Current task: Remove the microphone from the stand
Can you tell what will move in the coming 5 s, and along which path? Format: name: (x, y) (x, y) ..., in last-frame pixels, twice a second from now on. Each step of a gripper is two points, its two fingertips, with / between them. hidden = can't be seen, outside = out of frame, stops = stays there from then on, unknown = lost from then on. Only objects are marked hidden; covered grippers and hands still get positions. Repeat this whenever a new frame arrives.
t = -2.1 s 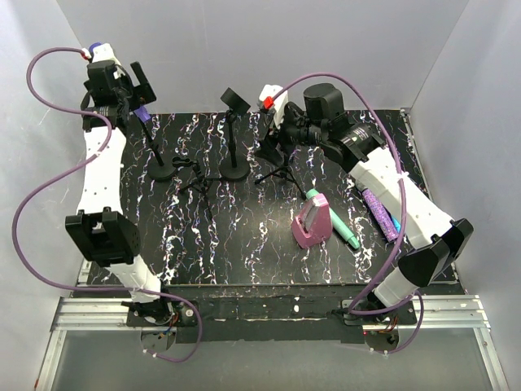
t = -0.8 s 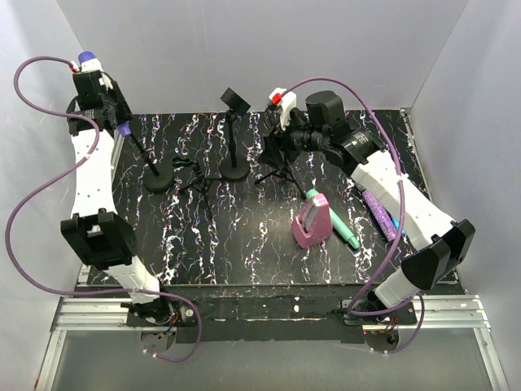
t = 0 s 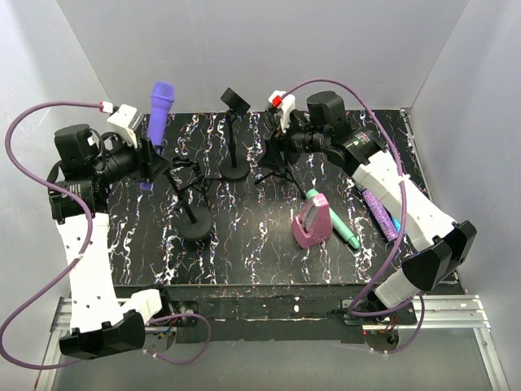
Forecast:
purple microphone: (155, 133) (202, 143) (230, 149) (228, 149) (227, 149) (224, 147) (222, 147) (221, 146) (215, 131) (215, 128) (222, 141)
black round-base microphone stand: (185, 204) (211, 210) (225, 211) (225, 207) (226, 207) (226, 206) (226, 206) (223, 208) (225, 192) (229, 190) (234, 203)
robot's left gripper: (159, 156)/(170, 160) (208, 167)/(214, 175) (226, 163)/(232, 172) (223, 157)/(236, 175) (231, 137)/(244, 153) (238, 144)/(244, 150) (237, 144)/(243, 149) (234, 143)/(240, 147) (229, 133)/(236, 138) (226, 121)/(232, 128) (234, 137)/(241, 141)
robot's right gripper: (258, 162)/(270, 146) (269, 174)/(278, 155) (275, 179)/(284, 159) (276, 185)/(285, 165) (271, 189)/(278, 170) (235, 196)/(240, 175) (214, 195)/(222, 177) (218, 185)/(218, 185) (225, 191)/(225, 191) (232, 202)/(237, 195) (227, 201)/(236, 181)

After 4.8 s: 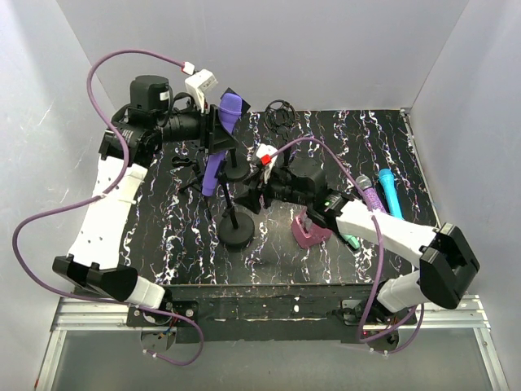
purple microphone: (221, 143) (223, 140) (223, 113) (213, 76) (200, 87) (201, 91) (197, 94) (198, 95) (208, 90) (281, 74) (339, 148)
black round-base microphone stand: (230, 208) (238, 197) (237, 199) stops
robot's left gripper: (232, 138)/(239, 142) (235, 136)/(241, 140) (234, 128)/(240, 132) (226, 68)/(234, 76) (209, 79)/(219, 82) (210, 83)/(219, 85) (209, 83)/(218, 86) (211, 86)/(220, 88) (207, 82)/(227, 87) (199, 81)/(227, 94) (185, 81)/(216, 99)
robot's right gripper: (233, 199)/(242, 183) (219, 190)/(227, 175) (221, 180)/(222, 179) (224, 182)/(227, 176) (253, 190)/(265, 168) (222, 135)/(234, 118) (201, 134)/(210, 119) (192, 123)/(201, 109) (194, 118)/(200, 111) (264, 92)/(272, 86) (346, 161)/(355, 155)

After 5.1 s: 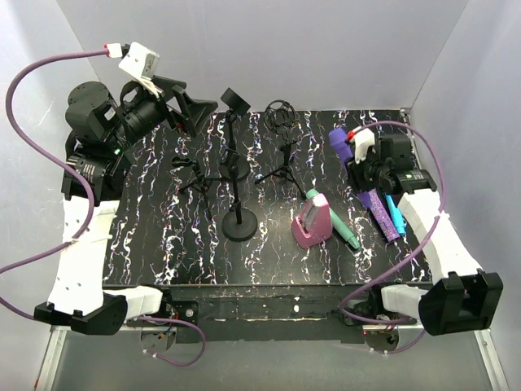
purple microphone: (350, 166) (346, 196) (342, 204) stops
black round-base microphone stand: (237, 204) (237, 204) (237, 204) (237, 204) (237, 204) (237, 204) (237, 204) (236, 204) (236, 197) (236, 189) (234, 191)
robot's left gripper: (186, 83)/(217, 101) (184, 92)/(215, 112) (186, 97)/(216, 118) (201, 137)/(222, 162) (215, 150)/(230, 172) (210, 159)/(226, 180) (174, 150)/(204, 161) (166, 157)/(198, 166) (198, 167)/(217, 188) (221, 155)/(232, 177) (232, 149)/(238, 163)
robot's right gripper: (348, 181)/(356, 176) (346, 210)/(354, 205) (339, 219)/(351, 212) (343, 201)/(360, 190) (327, 171)/(344, 156) (261, 179)/(267, 159) (225, 174)/(239, 154) (222, 166)/(231, 156) (224, 159)/(225, 149) (234, 152)/(235, 129) (257, 152)/(261, 132)

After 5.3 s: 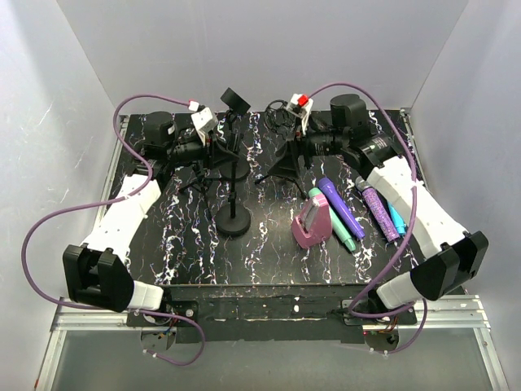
black round-base microphone stand: (233, 192) (233, 205) stops
robot's left gripper: (237, 152)/(239, 156) (215, 152)/(219, 152) (202, 155)/(207, 153) (201, 157)/(206, 154) (201, 157)/(205, 154) (205, 158)/(210, 156) (205, 158)/(209, 156) (204, 157)/(208, 155) (203, 156)/(207, 154) (203, 157)/(207, 155) (198, 153)/(202, 151)
robot's right gripper: (268, 170)/(275, 154) (261, 180)/(270, 173) (237, 199)/(245, 193) (233, 203)/(242, 198) (236, 199)/(236, 199) (242, 208)/(235, 189) (238, 187)/(244, 172) (238, 202)/(249, 200) (232, 200)/(242, 199) (235, 199)/(235, 199) (231, 196)/(229, 190)

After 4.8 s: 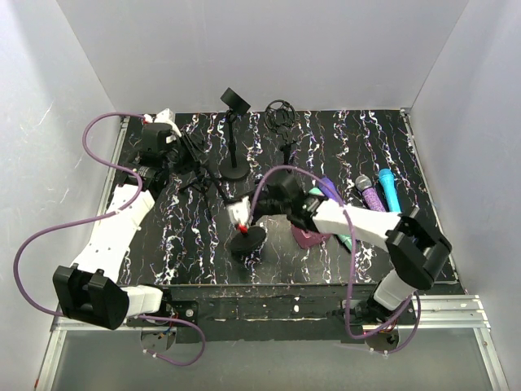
robot's right gripper: (232, 201)/(232, 201) (245, 199)/(243, 178) (241, 209)/(248, 204) (235, 205)/(242, 205) (237, 205)/(237, 204) (238, 202)/(238, 200) (242, 200)/(239, 186) (236, 198)/(242, 187) (236, 210)/(243, 206) (239, 206)/(239, 206) (238, 184)/(238, 184)

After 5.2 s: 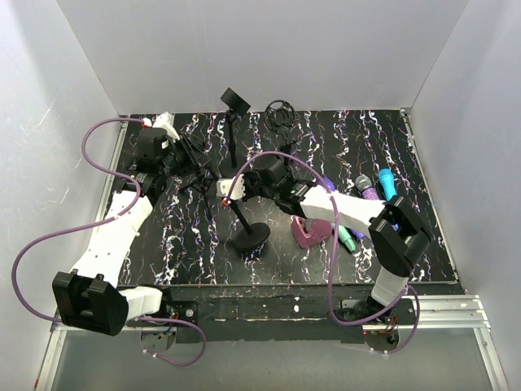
robot's right gripper: (242, 174)/(242, 172) (239, 155)/(241, 151) (238, 188)/(240, 183) (237, 195)/(239, 191) (241, 201)/(243, 197) (240, 211)/(239, 205) (240, 206)/(238, 198) (240, 204)/(238, 195) (242, 206)/(242, 206) (253, 214)/(250, 210) (248, 199)/(245, 185)

